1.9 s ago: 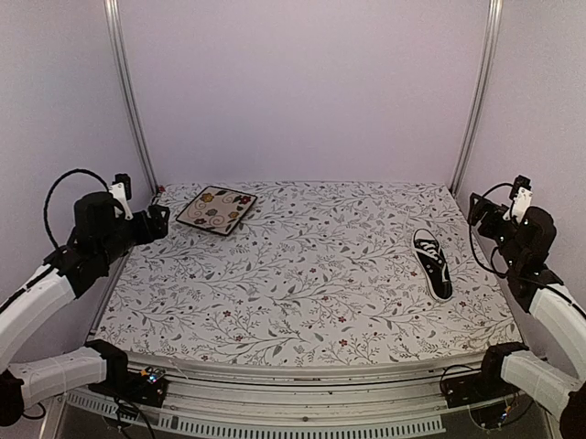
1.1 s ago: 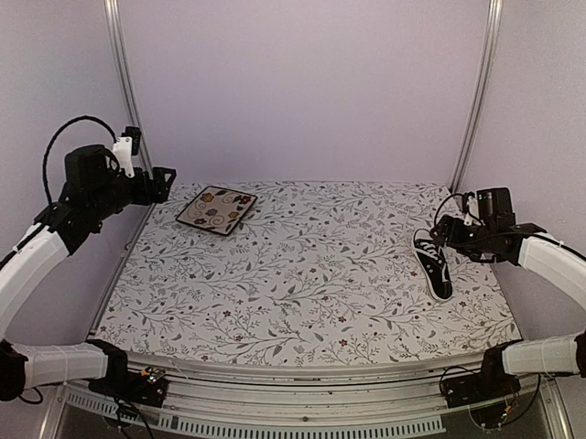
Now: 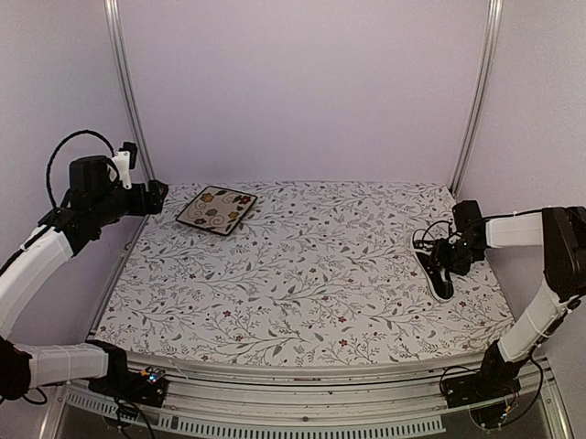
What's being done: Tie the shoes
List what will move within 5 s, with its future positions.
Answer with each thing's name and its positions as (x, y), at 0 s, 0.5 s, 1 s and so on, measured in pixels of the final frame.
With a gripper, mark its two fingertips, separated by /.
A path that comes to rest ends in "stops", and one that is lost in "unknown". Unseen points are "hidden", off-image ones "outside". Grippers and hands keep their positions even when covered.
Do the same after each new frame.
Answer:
black sneaker with white laces: (432, 265) (427, 263) (392, 284) (341, 312) (340, 317) stops
robot's left gripper: (136, 188)/(168, 189) (137, 190)/(169, 190) (139, 192)/(171, 193) (141, 194)/(173, 195) (157, 205)/(188, 205) (185, 243)/(213, 232) (180, 258)/(206, 242) (182, 265)/(209, 249) (185, 266)/(213, 252) (209, 264)/(236, 262) (282, 245)/(299, 250)
robot's right gripper: (428, 261)/(446, 268) (437, 261)/(438, 262) (405, 279)/(407, 279) (353, 306)/(359, 309) (362, 271)/(383, 282) (348, 265)/(367, 267) (343, 281)/(361, 281) (341, 283)/(350, 284) (346, 289)/(346, 289) (368, 306)/(368, 306) (381, 269)/(396, 277)

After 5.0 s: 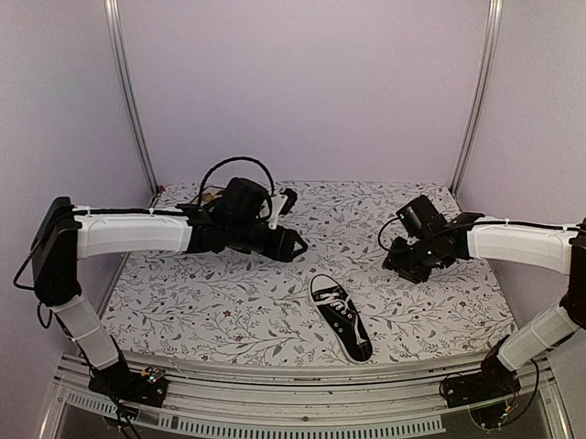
black sneaker with white laces: (341, 318) (341, 318) (341, 318) (341, 318) (341, 318) (346, 325) (336, 335) stops
robot's left gripper: (289, 244)/(306, 249) (335, 266)/(345, 271) (334, 266)/(342, 271) (340, 271)/(347, 275) (341, 277)/(348, 280) (343, 291)/(343, 291) (328, 299)/(328, 299) (302, 276)/(314, 281) (240, 276)/(265, 273) (209, 277)/(231, 268) (213, 281)/(235, 274)
robot's right gripper: (384, 265)/(399, 273) (406, 246)/(421, 253) (403, 253)/(417, 260) (401, 256)/(414, 264) (392, 266)/(404, 273) (372, 289)/(382, 293) (349, 336)/(359, 337) (344, 317)/(359, 318) (303, 316)/(314, 308) (292, 340)/(301, 330) (299, 340)/(302, 335)

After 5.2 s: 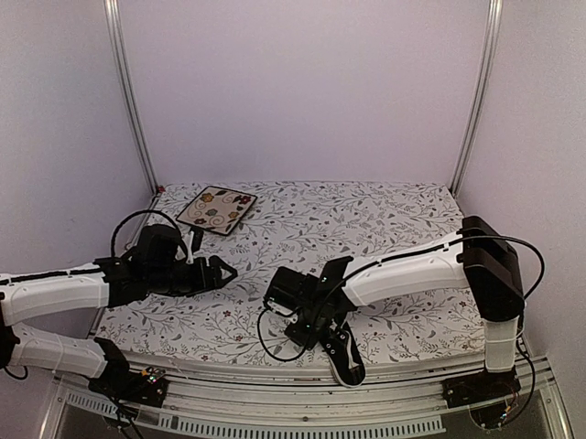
robot's left gripper: (215, 281)/(237, 274) (250, 289)/(270, 281) (284, 303)/(298, 290) (301, 309)/(312, 295) (310, 301)/(310, 301) (326, 263)/(326, 263) (319, 276)/(319, 276) (314, 282)/(315, 282) (313, 279)/(314, 279) (297, 273)/(298, 273) (320, 278)/(320, 278)
robot's right gripper: (301, 336)/(301, 336) (297, 302)/(297, 302) (301, 311)/(301, 311) (301, 311)/(301, 311) (302, 317)/(302, 316) (328, 271)/(350, 267) (360, 273)/(386, 275) (354, 282)/(377, 284) (363, 278)/(363, 278) (384, 269)/(384, 269) (371, 238)/(371, 238)

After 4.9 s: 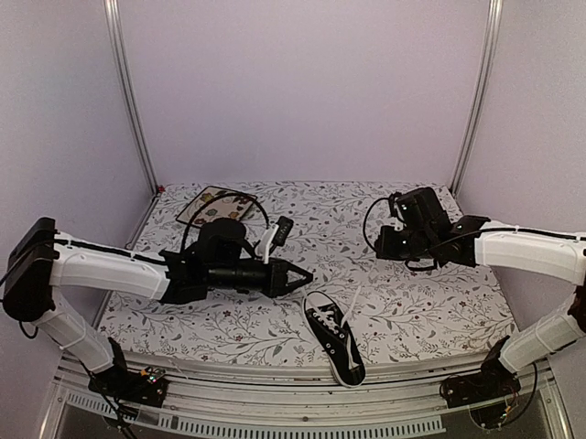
robot's left gripper: (311, 277)/(311, 277) (343, 279)/(343, 279) (326, 282)/(326, 282) (321, 283)/(321, 283) (321, 282)/(322, 282) (322, 282)/(322, 282) (334, 279)/(334, 279) (341, 279)/(342, 280) (344, 279)/(347, 279) (339, 287)/(340, 287) (325, 294)/(326, 294)
robot's right gripper: (377, 244)/(377, 244) (355, 234)/(355, 234) (359, 264)/(372, 265) (361, 285)/(374, 284) (357, 291)/(367, 290) (364, 292)/(364, 292) (344, 244)/(344, 244) (340, 242)/(340, 242) (339, 242)/(339, 242) (327, 248)/(327, 248) (308, 252)/(323, 257)

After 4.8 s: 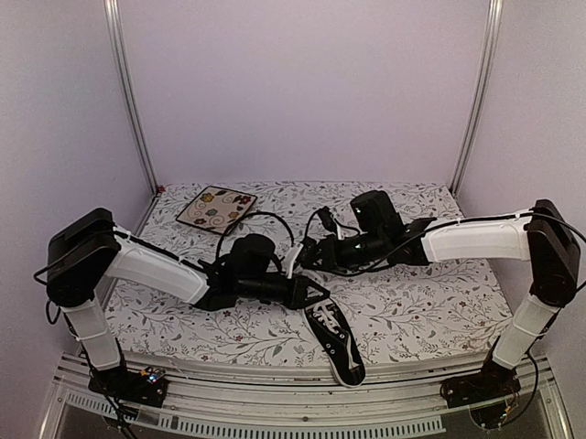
robot's left gripper: (328, 295)/(328, 295) (324, 290)/(324, 290) (327, 286)/(327, 286) (329, 284)/(329, 284) (328, 286)/(329, 286) (328, 285)/(328, 285) (331, 279)/(331, 279) (330, 280)/(331, 280) (331, 279)/(332, 279) (334, 279)/(334, 279) (335, 283)/(336, 283)
robot's right gripper: (303, 263)/(309, 264) (344, 251)/(356, 253) (340, 295)/(350, 291) (325, 295)/(335, 291) (322, 285)/(327, 284) (343, 268)/(343, 268) (349, 291)/(349, 291) (341, 314)/(341, 314) (333, 320)/(333, 320) (318, 316)/(318, 316) (303, 314)/(303, 314)

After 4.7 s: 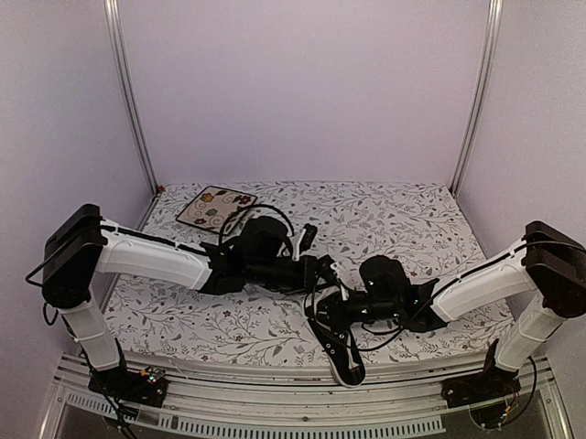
robot's left gripper: (334, 282)/(335, 282) (337, 287)/(337, 286) (323, 295)/(340, 295) (298, 305)/(309, 308) (304, 326)/(312, 329) (310, 329)/(313, 330) (310, 330)/(317, 331) (305, 336)/(315, 339) (311, 337)/(312, 337) (299, 334)/(299, 334) (278, 344)/(278, 344)
robot's right gripper: (306, 313)/(306, 313) (308, 317)/(308, 317) (317, 319)/(317, 319) (317, 321)/(317, 321) (317, 321)/(317, 321) (316, 321)/(316, 321) (316, 321)/(316, 321) (316, 321)/(316, 321) (316, 321)/(316, 321) (324, 323)/(334, 320) (328, 311)/(343, 301)

